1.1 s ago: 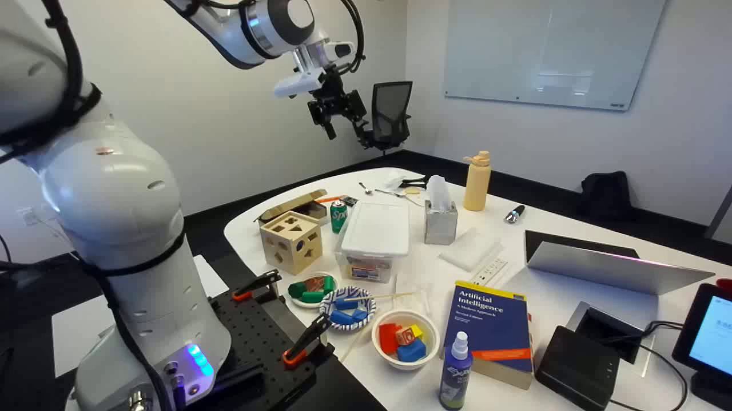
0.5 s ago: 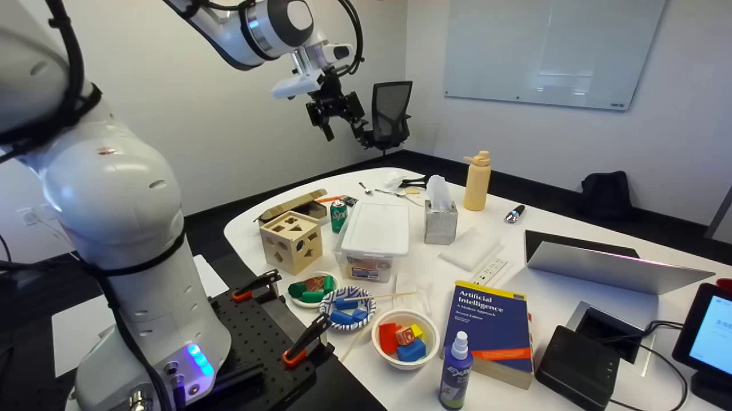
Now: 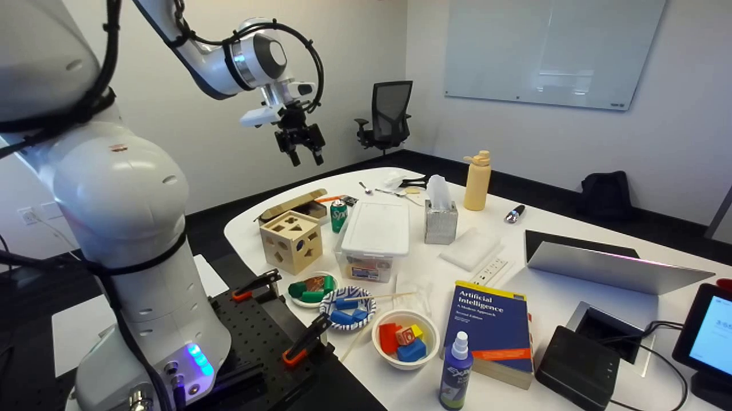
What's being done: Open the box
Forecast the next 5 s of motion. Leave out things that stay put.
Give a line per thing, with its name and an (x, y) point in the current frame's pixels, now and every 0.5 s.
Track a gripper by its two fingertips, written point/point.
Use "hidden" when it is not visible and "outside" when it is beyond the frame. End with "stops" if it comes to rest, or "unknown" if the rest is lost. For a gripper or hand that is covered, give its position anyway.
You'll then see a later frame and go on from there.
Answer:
gripper: (320, 163)/(298, 164) (311, 187)/(290, 188) (305, 205)/(285, 204) (300, 215)/(281, 212) (299, 223)/(280, 221) (299, 228)/(279, 227) (302, 230)/(283, 230) (305, 231)/(286, 232) (307, 232)/(288, 232) (312, 234)/(293, 235) (314, 237)/(295, 238)

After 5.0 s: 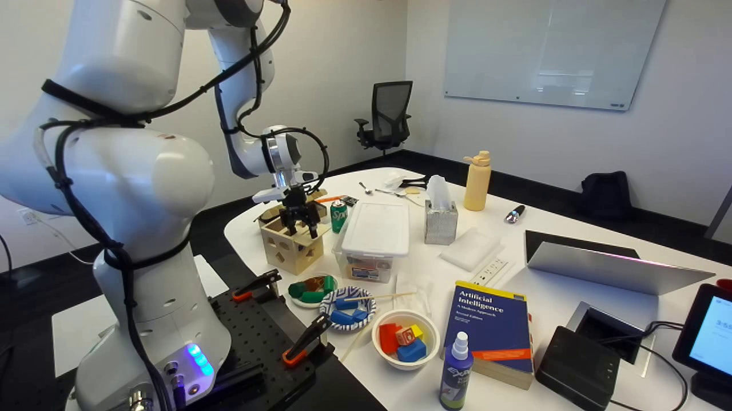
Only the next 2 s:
gripper: (314, 237)/(295, 238) (317, 239)/(298, 240) (315, 239)/(297, 239) (317, 229)/(298, 228) (320, 209)/(300, 207)

